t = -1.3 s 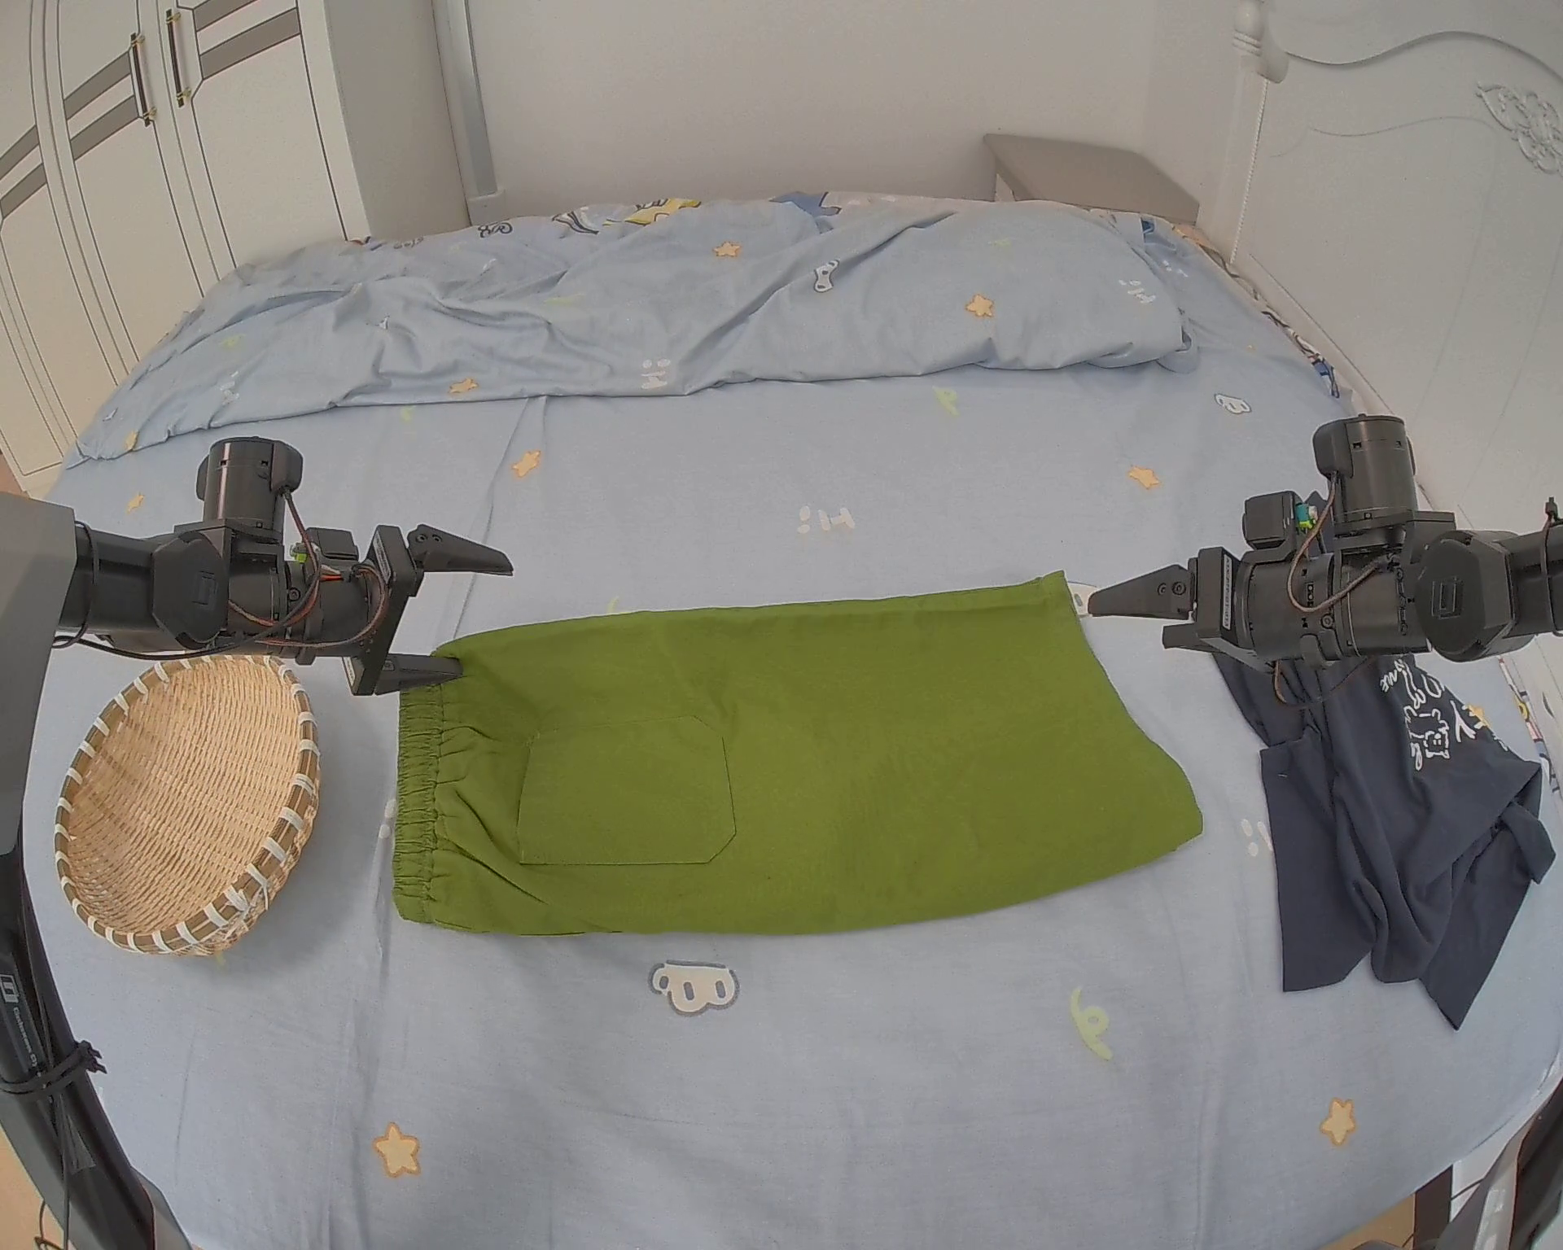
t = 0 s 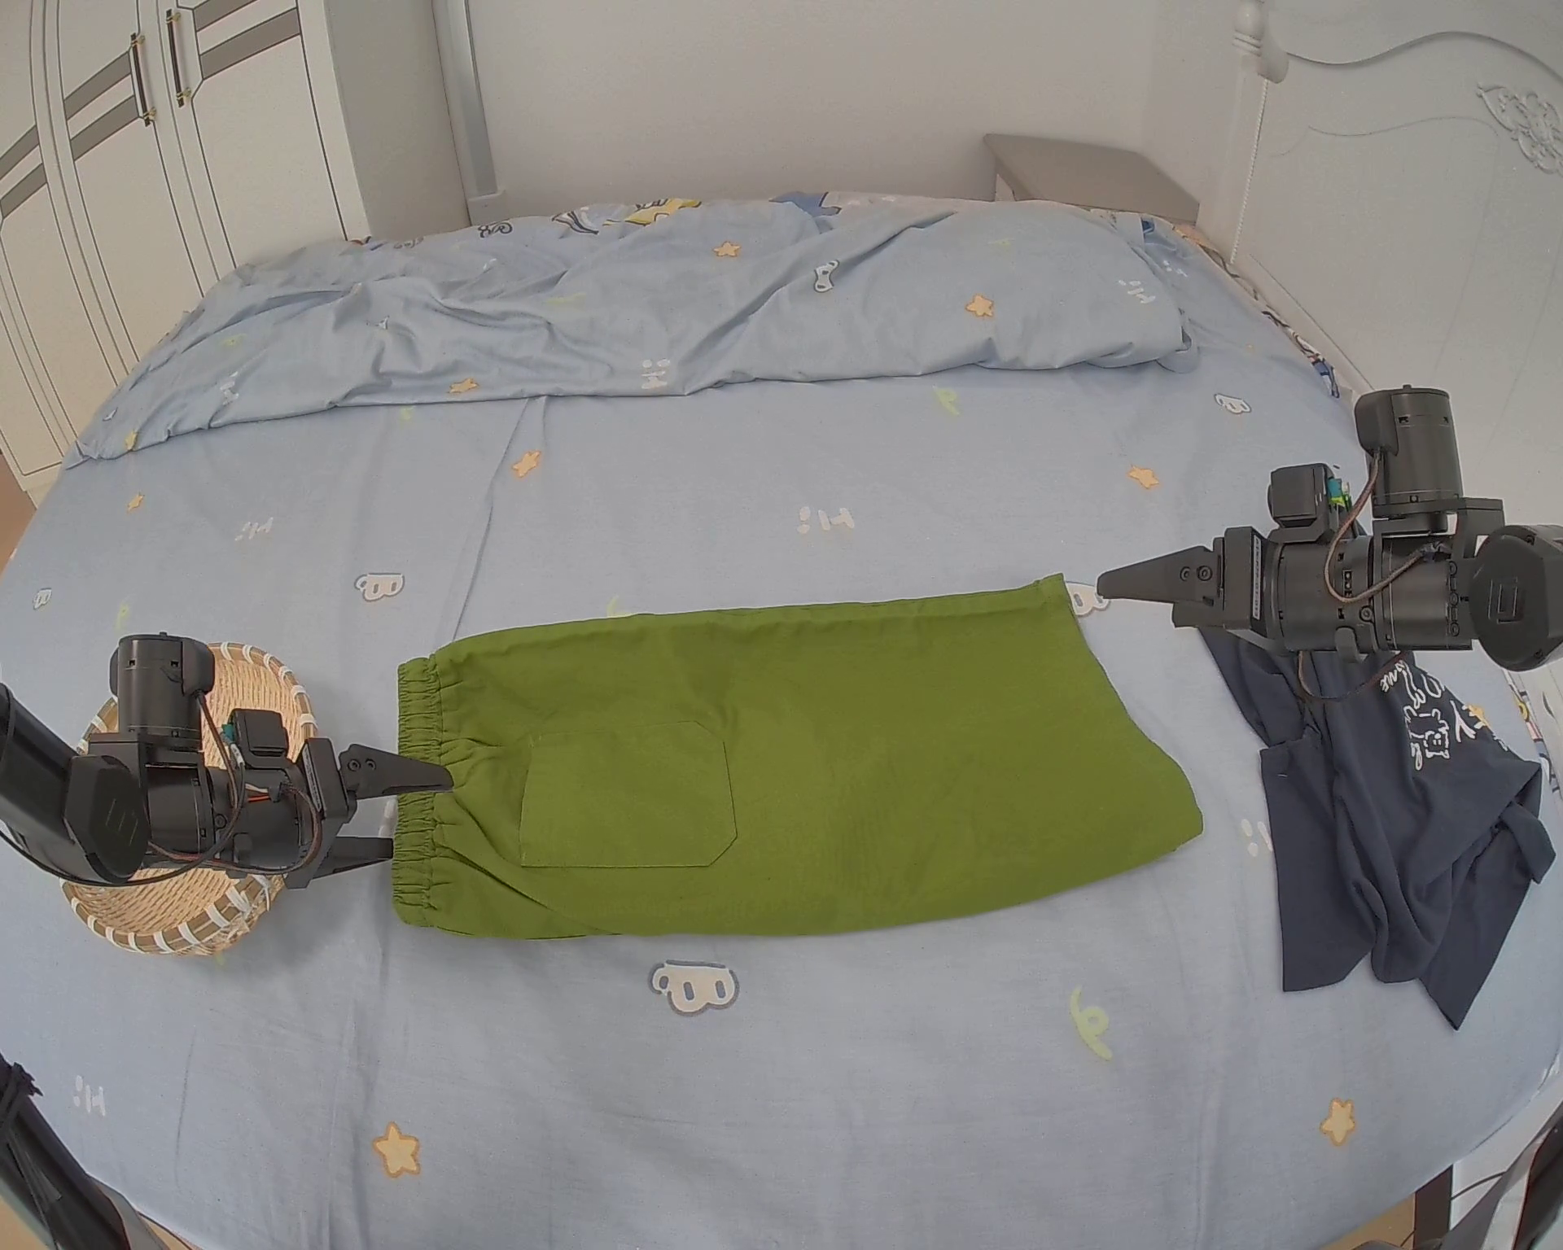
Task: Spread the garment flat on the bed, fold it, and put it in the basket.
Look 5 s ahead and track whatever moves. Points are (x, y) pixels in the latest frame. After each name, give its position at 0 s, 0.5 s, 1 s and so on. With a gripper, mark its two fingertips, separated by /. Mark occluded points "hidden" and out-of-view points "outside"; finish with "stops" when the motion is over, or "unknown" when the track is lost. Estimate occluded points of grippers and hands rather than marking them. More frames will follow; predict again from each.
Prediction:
green shorts: (786, 764) (784, 764) (781, 764) (779, 764) (774, 763) (770, 762) (769, 764) (776, 799) (776, 916) (759, 1028) (736, 1043)
robot's left gripper: (388, 837)/(438, 773) (414, 846)/(465, 786) (458, 841)/(476, 821) (449, 811)/(457, 801) (429, 780)/(437, 769) (431, 779)/(439, 768) (433, 782)/(440, 771) (425, 813)/(432, 800) (400, 915)/(408, 905) (363, 1057)/(372, 1053) (362, 1071)/(370, 1066)
robot's right gripper: (1095, 591)/(1167, 617) (1095, 587)/(1166, 613) (1093, 589)/(1165, 614) (1097, 671)/(1168, 694) (1074, 782)/(1145, 800) (1054, 796)/(1111, 830) (1089, 810)/(1093, 813) (1112, 806)/(1117, 810) (1157, 975)/(1161, 976) (1157, 1084)/(1161, 1083) (1134, 1091)/(1184, 1078)

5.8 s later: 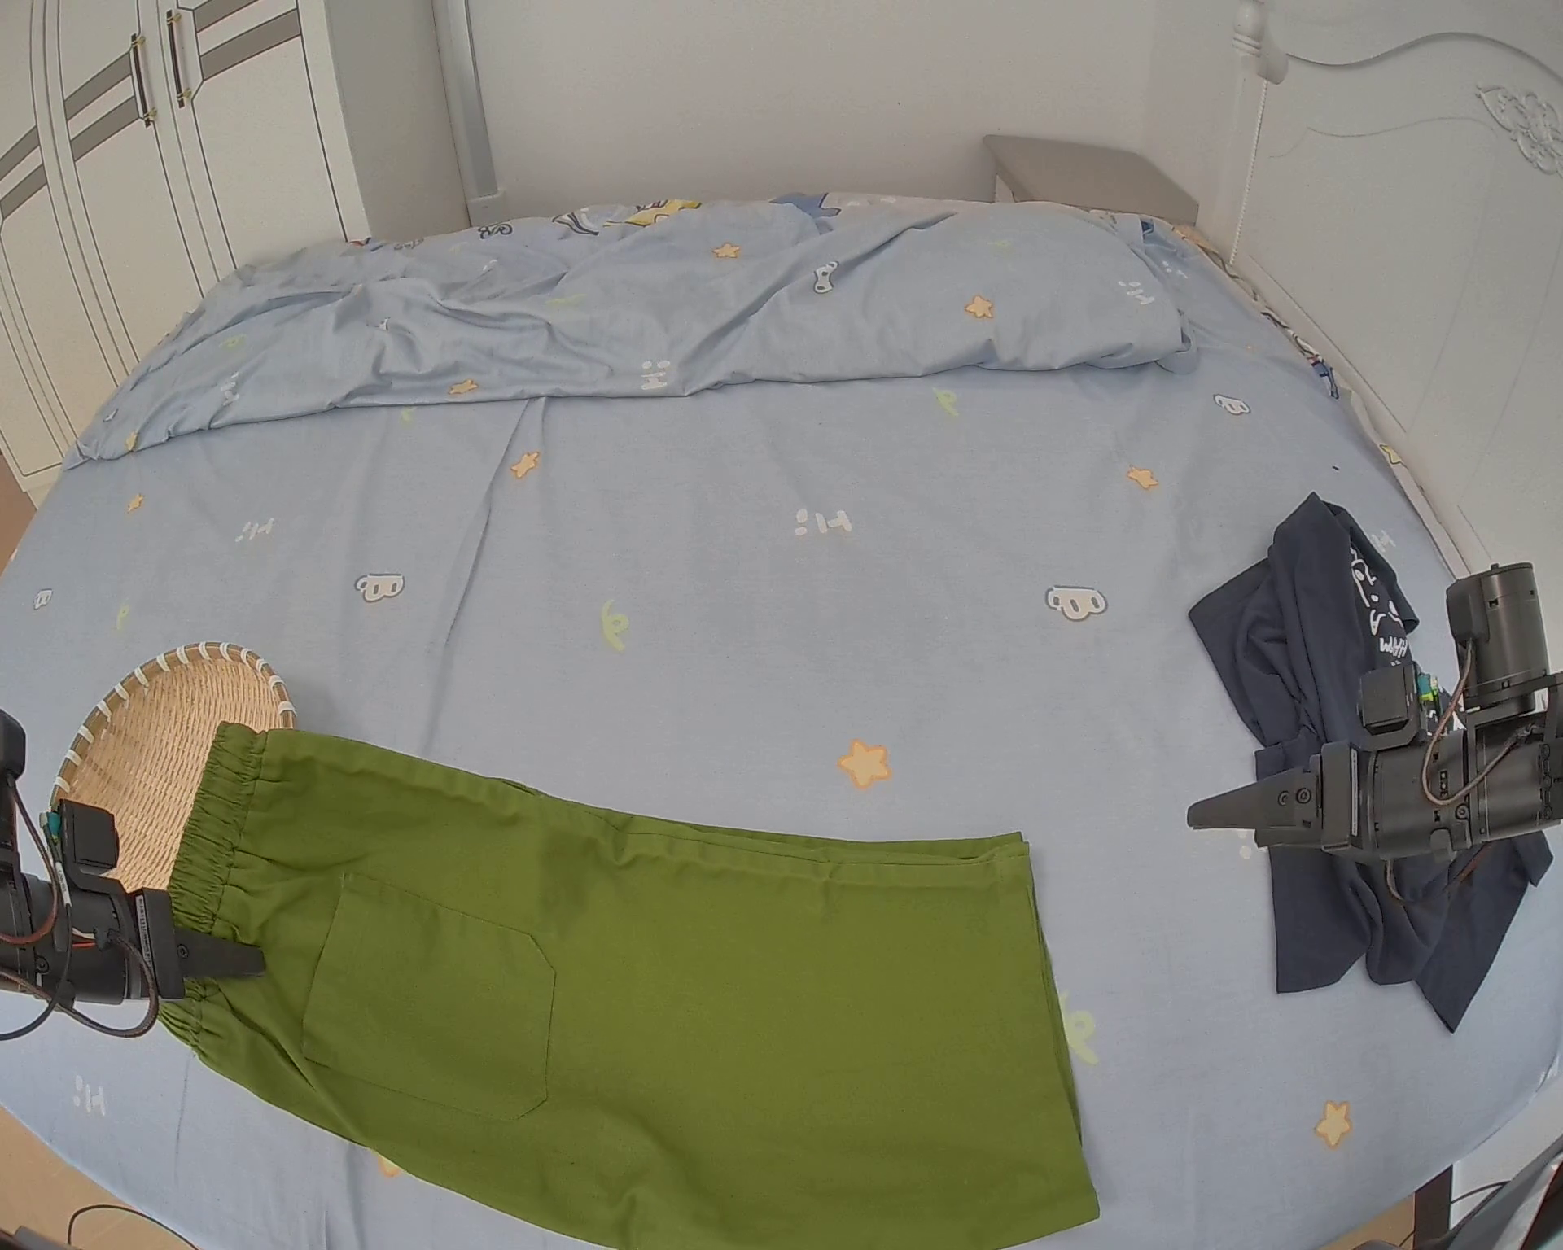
green shorts: (635, 1018) (647, 1004) (687, 1004) (770, 1023) (836, 1039) (842, 1043) stops
robot's left gripper: (240, 947)/(252, 945) (271, 918)/(283, 917) (485, 918)/(505, 924) (752, 996)/(780, 1008) (884, 1055)/(910, 1067) (900, 935)/(1064, 999) (932, 828)/(1094, 851) (599, 782)/(704, 725) (472, 771)/(552, 693) stops
robot's right gripper: (1186, 820)/(1250, 835) (1190, 810)/(1254, 826) (1189, 807)/(1253, 823) (1186, 812)/(1253, 826) (1174, 827)/(1244, 839) (1170, 830)/(1241, 842) (1142, 858)/(1214, 859) (1002, 870)/(1082, 821) (843, 909)/(932, 843) (824, 939)/(912, 872) (878, 913)/(886, 907)

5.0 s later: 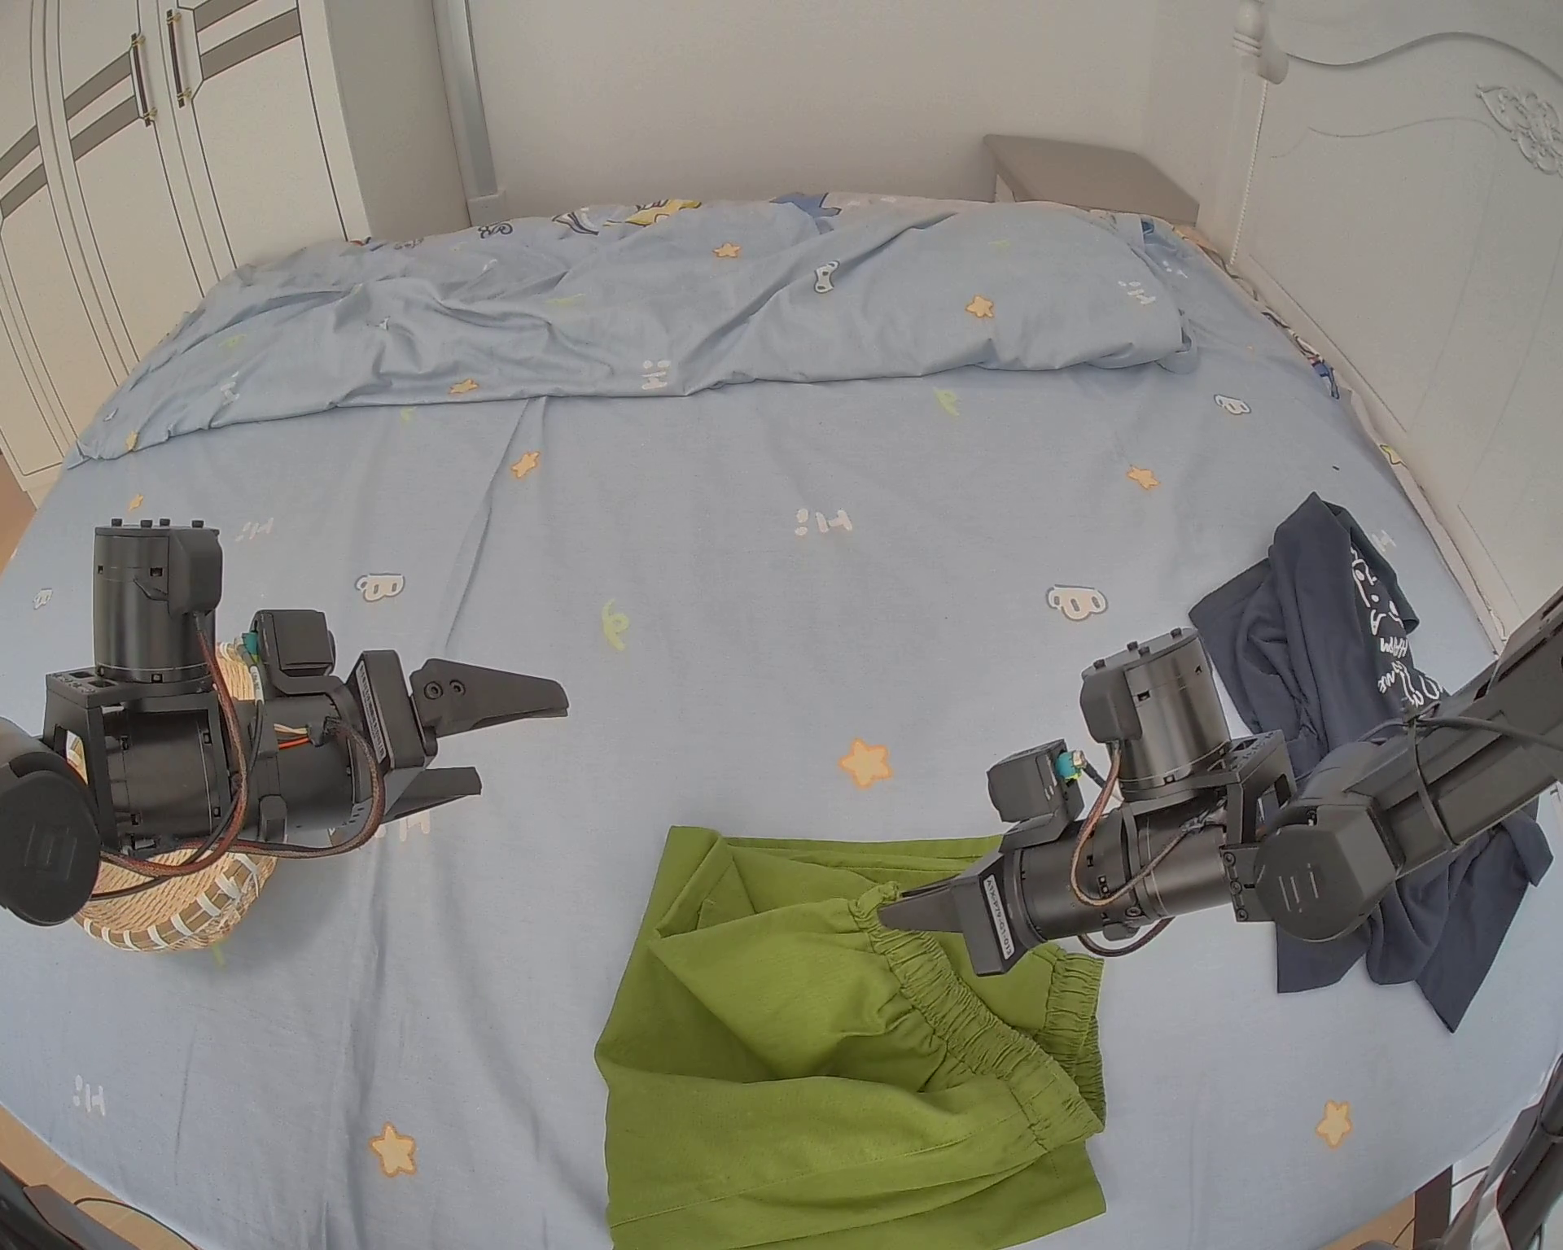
green shorts: (850, 1050) (854, 1044) (863, 1042) (866, 1042) (869, 1043) (871, 1044) (874, 1045) (825, 1000) (763, 944) (701, 889) (700, 909)
wicker basket: (173, 796) (173, 796) (173, 796) (173, 796) (173, 796) (173, 796) (173, 796) (187, 800) (205, 805) (222, 810) (287, 826)
robot's left gripper: (470, 766)/(549, 688) (491, 810)/(570, 737) (533, 876)/(611, 812) (584, 954)/(662, 901) (600, 1009)/(678, 979) (672, 1098)/(762, 1086) (736, 1080)/(817, 1061) (747, 1036)/(755, 1032) (666, 892)/(674, 886) (646, 841)/(653, 834) (676, 886)/(683, 880)
robot's right gripper: (878, 913)/(886, 907) (998, 861)/(1005, 857) (1071, 930)/(1078, 926) (1085, 973)/(1092, 970) (1040, 942)/(1123, 915) (1091, 886)/(1170, 872) (1102, 875)/(1179, 862) (1102, 792)/(1179, 804) (1102, 777)/(1178, 794) (1109, 771)/(1184, 788) (1112, 768)/(1186, 785)

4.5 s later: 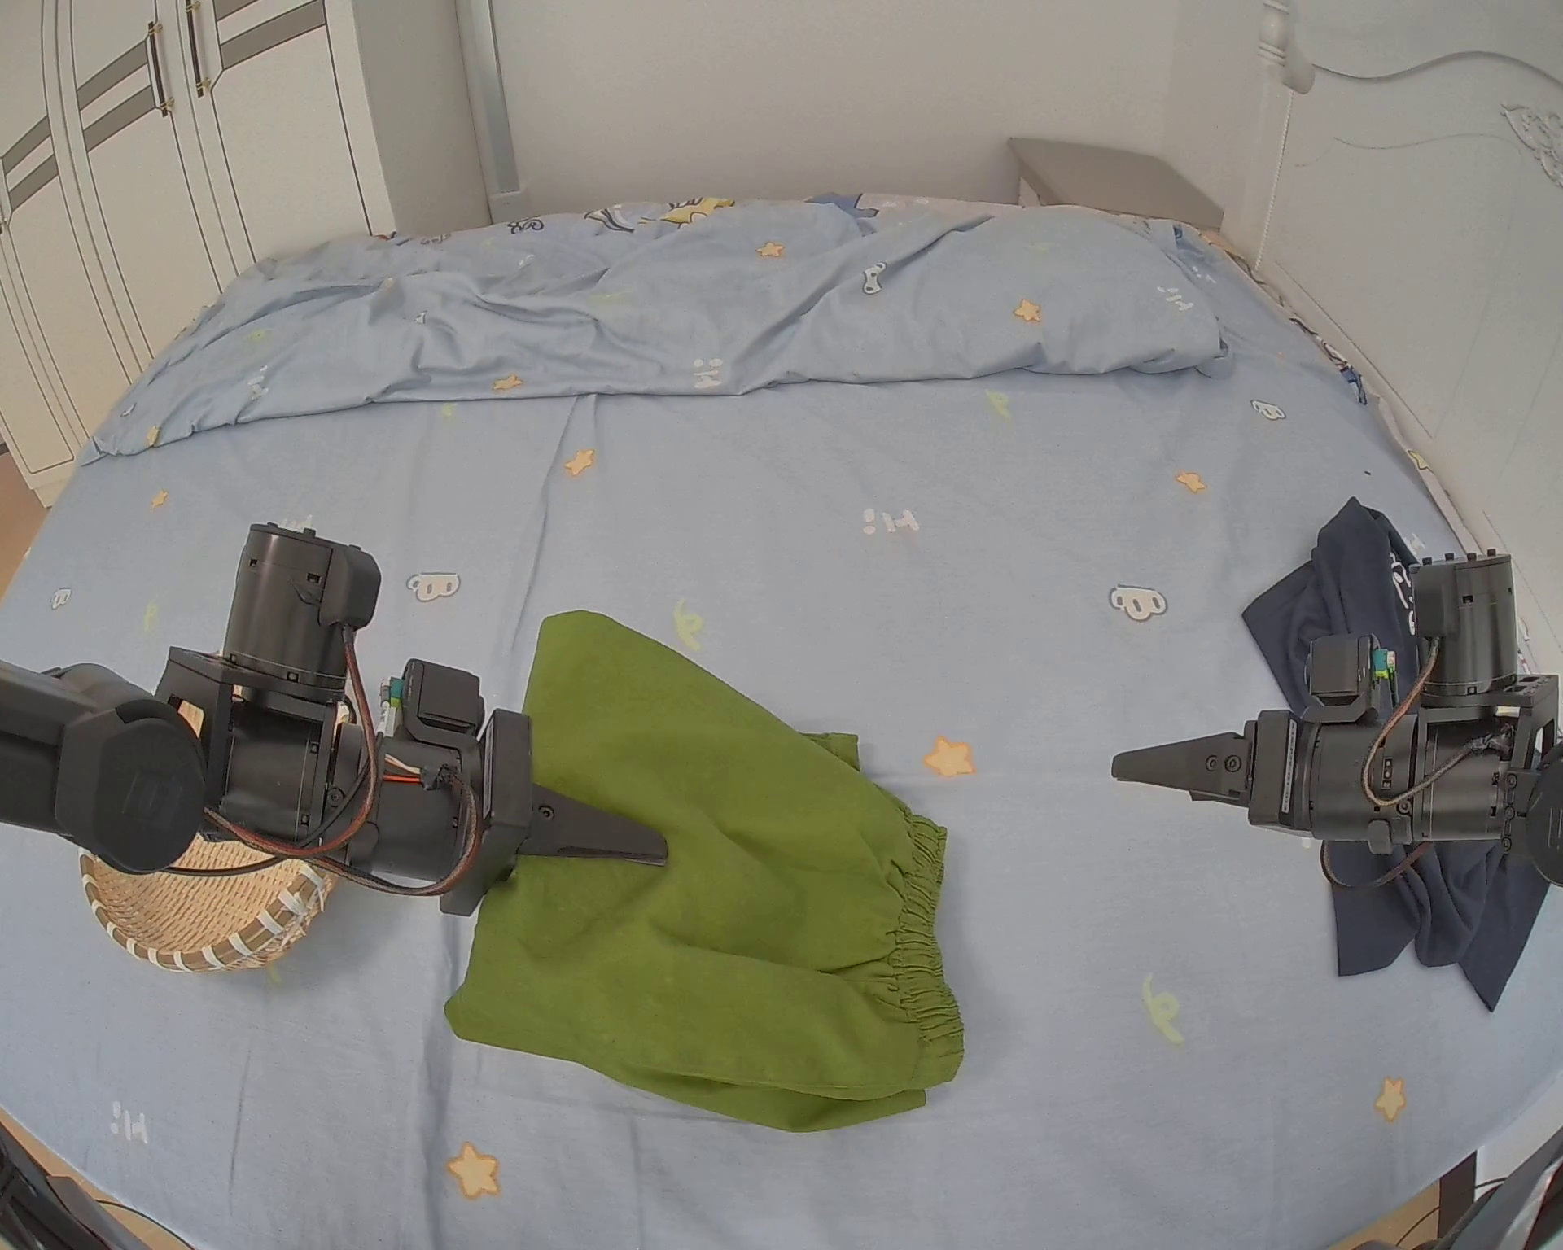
green shorts: (701, 889) (700, 909) (699, 930) (568, 729) (445, 554) (374, 676) (396, 786) (403, 779) (410, 771) stops
wicker basket: (222, 810) (287, 826) (352, 842) (352, 842) (352, 842) (354, 837) (354, 823) (357, 811) (359, 798) (362, 786) (362, 784)
robot's left gripper: (646, 841)/(653, 834) (676, 886)/(683, 880) (669, 881)/(677, 876) (507, 653)/(512, 648) (349, 427)/(352, 419) (272, 569)/(275, 561) (273, 745)/(276, 737) (269, 773)/(275, 766) (317, 786)/(323, 780) (309, 794)/(340, 760) (253, 783)/(323, 701)
robot's right gripper: (1109, 771)/(1184, 788) (1112, 768)/(1186, 785) (1114, 764)/(1188, 782) (1119, 755)/(1193, 773) (1119, 753)/(1193, 771) (1111, 764)/(1185, 779) (1092, 794)/(1168, 800) (1080, 813)/(1159, 813) stops

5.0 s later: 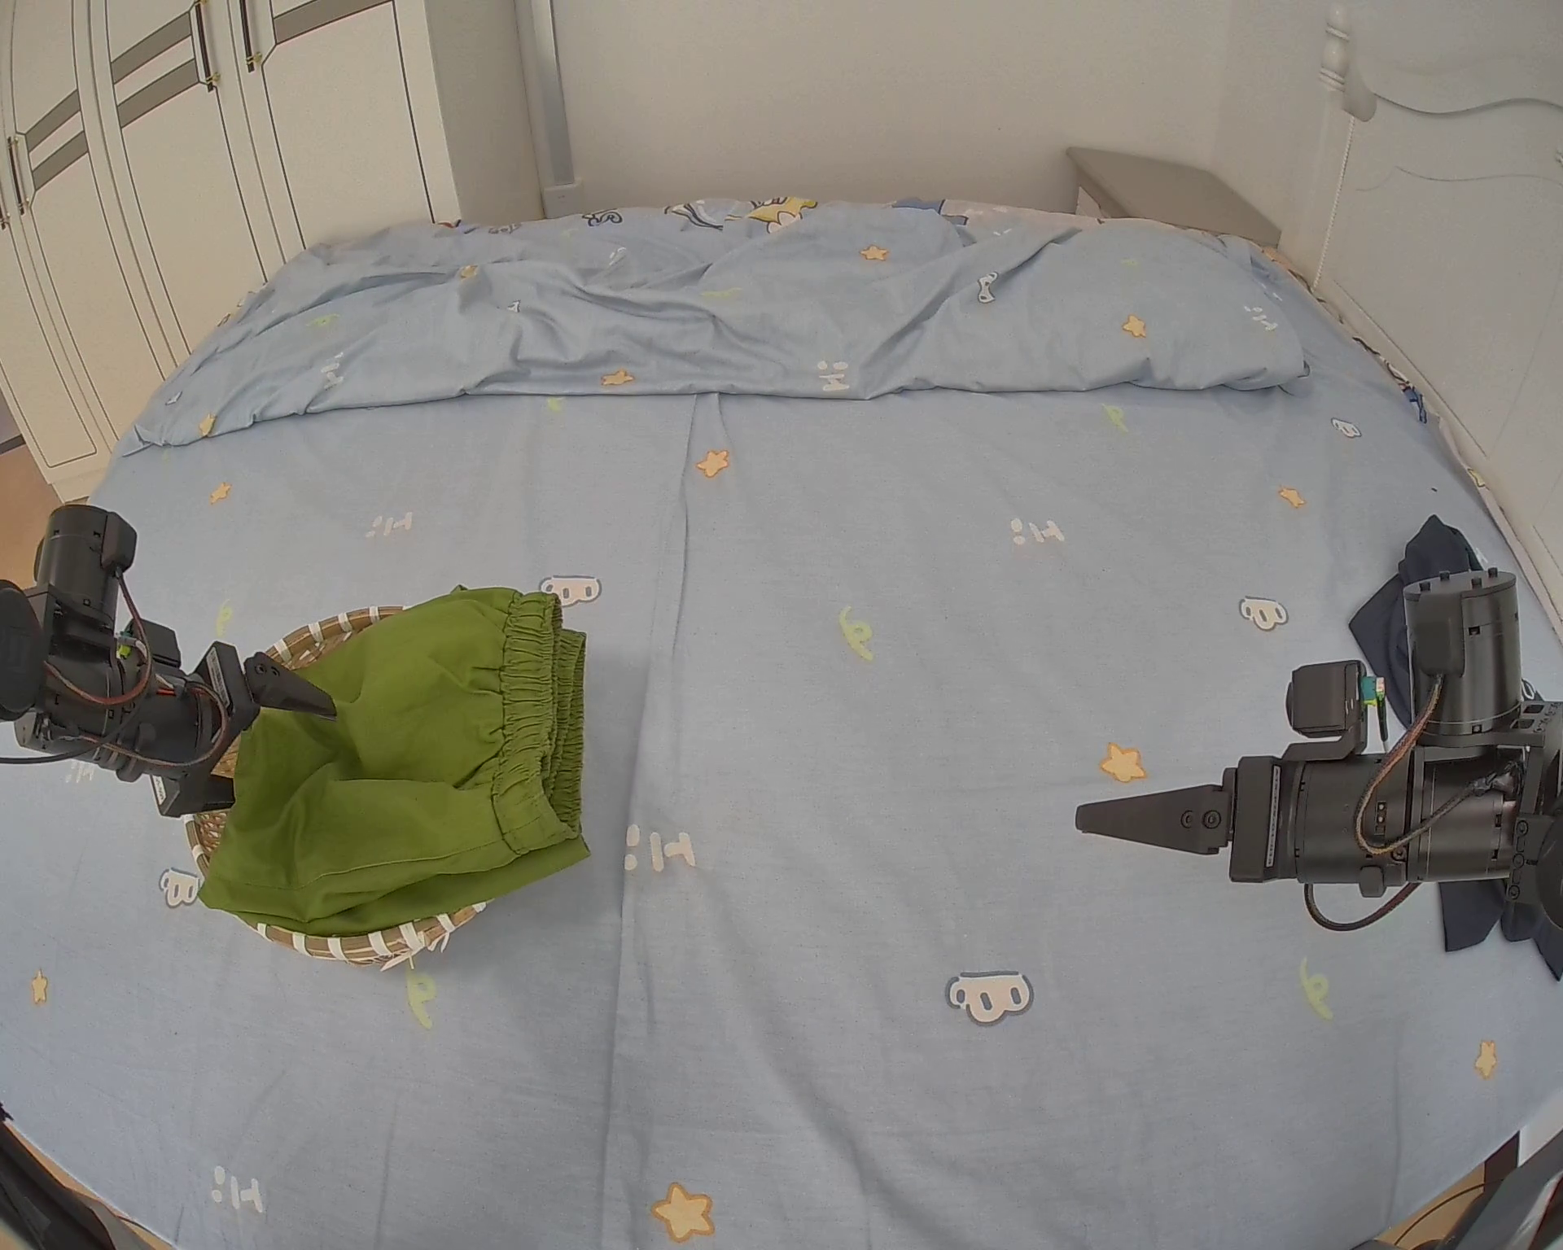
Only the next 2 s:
robot's left gripper: (253, 783)/(323, 701) (186, 734)/(262, 653) (139, 719)/(225, 637) (17, 963)/(76, 933) (72, 1122)/(134, 1122)
robot's right gripper: (1073, 821)/(1154, 819) (1082, 813)/(1164, 812) (1218, 861)/(1291, 829) (1380, 1116)/(1437, 1032) (1433, 1132)/(1496, 1061)

